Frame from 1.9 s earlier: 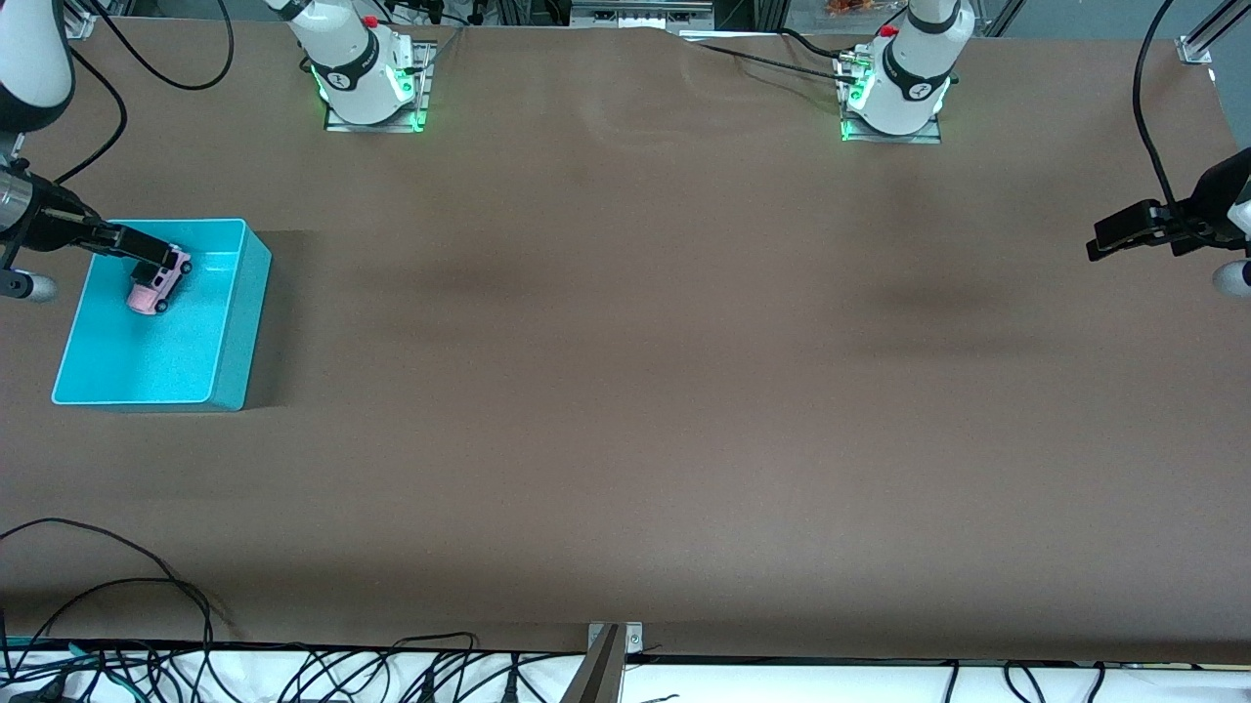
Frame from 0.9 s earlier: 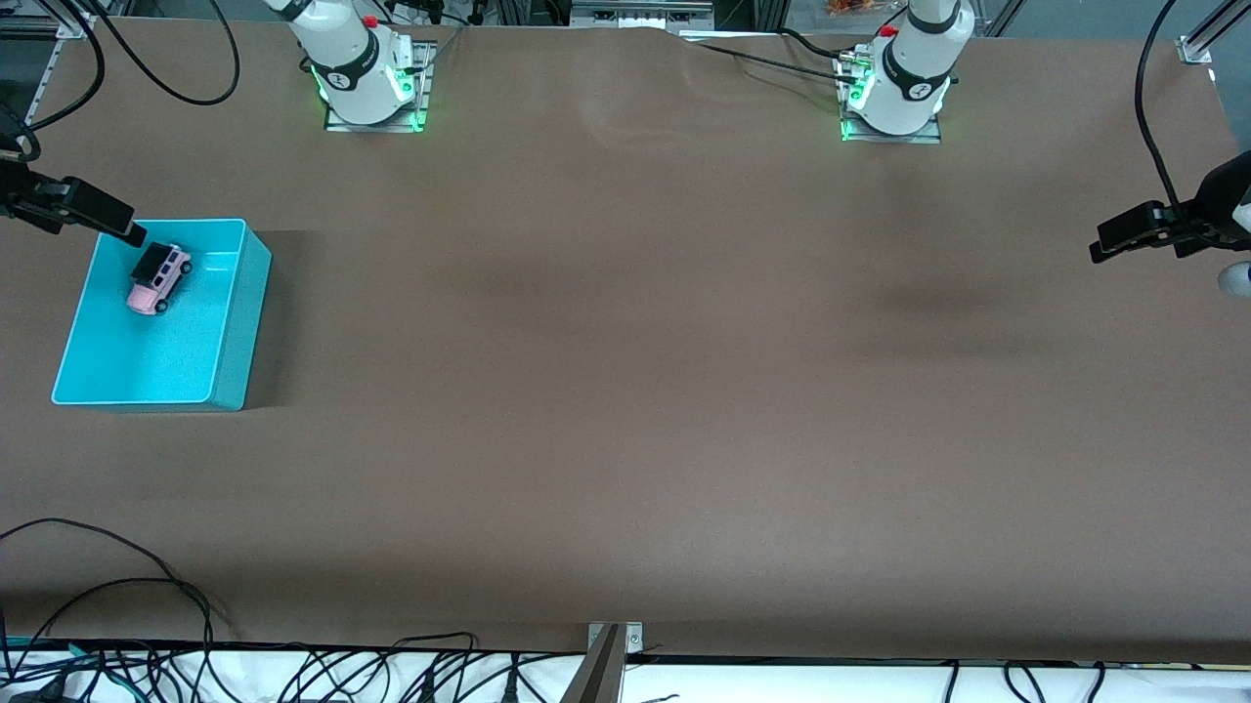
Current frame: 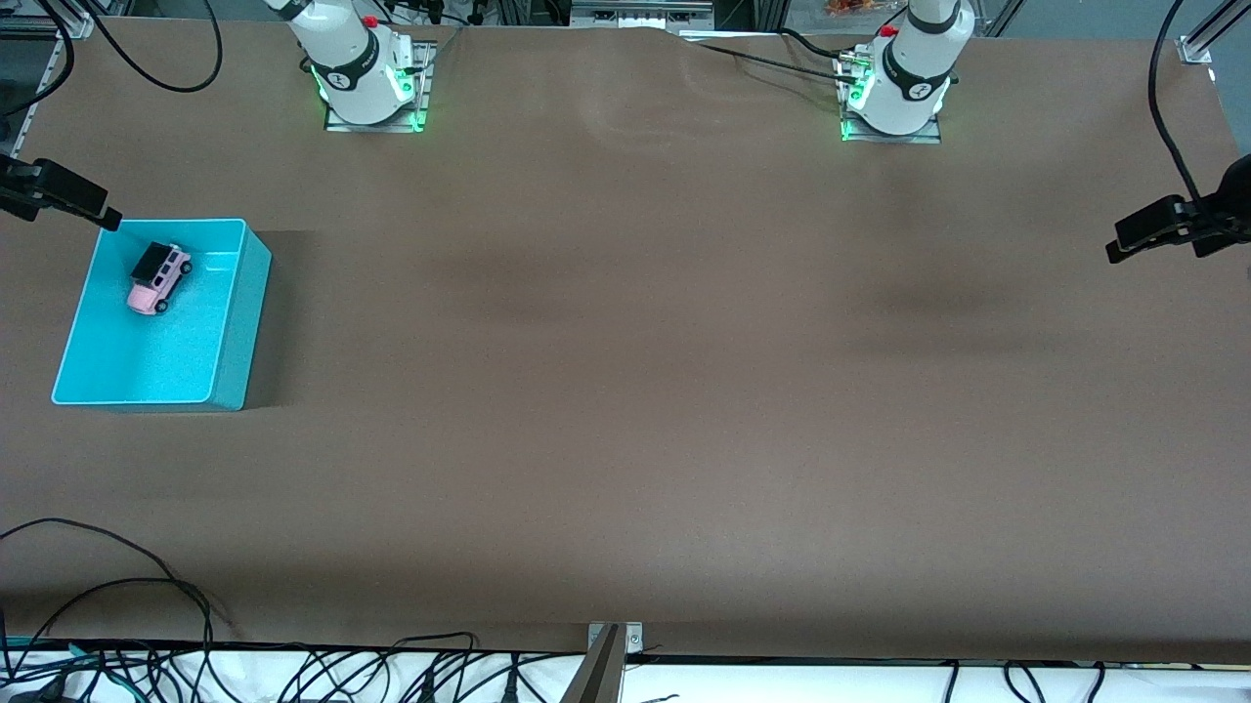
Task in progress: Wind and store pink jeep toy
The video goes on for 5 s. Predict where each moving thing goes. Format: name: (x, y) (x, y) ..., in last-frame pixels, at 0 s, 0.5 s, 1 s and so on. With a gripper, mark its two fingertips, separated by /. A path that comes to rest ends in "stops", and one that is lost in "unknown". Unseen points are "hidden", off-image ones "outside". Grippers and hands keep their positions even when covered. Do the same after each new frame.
robot's left gripper: (1113, 254)/(1193, 249) (1126, 259)/(1205, 251) (1123, 262)/(1201, 254) (1148, 271)/(1227, 261) (1137, 324)/(1217, 314) (1123, 332)/(1206, 324) (1116, 331)/(1199, 324) stops

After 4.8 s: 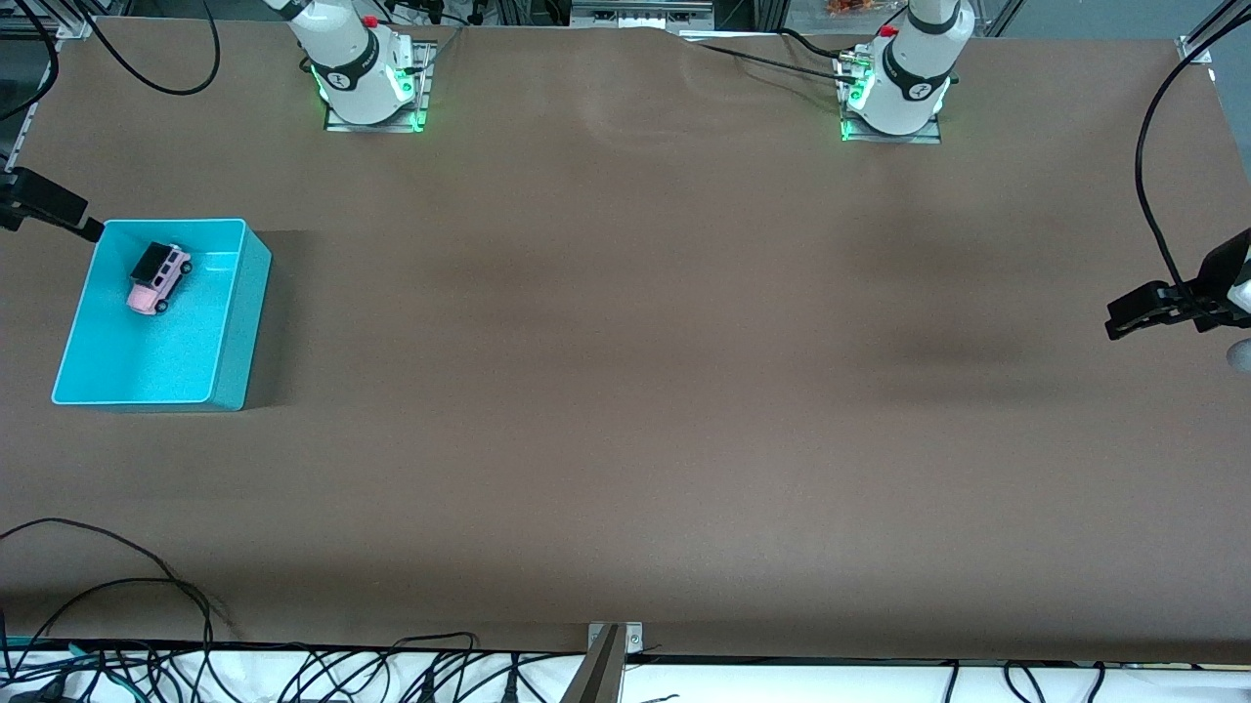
robot's left gripper: (1113, 330)/(1194, 324) (1119, 328)/(1201, 322) (1129, 317)/(1209, 311) (1115, 303)/(1195, 299) (1086, 265)/(1167, 266) (1092, 254)/(1170, 253) (1076, 265)/(1152, 264) (1063, 277)/(1137, 276) stops

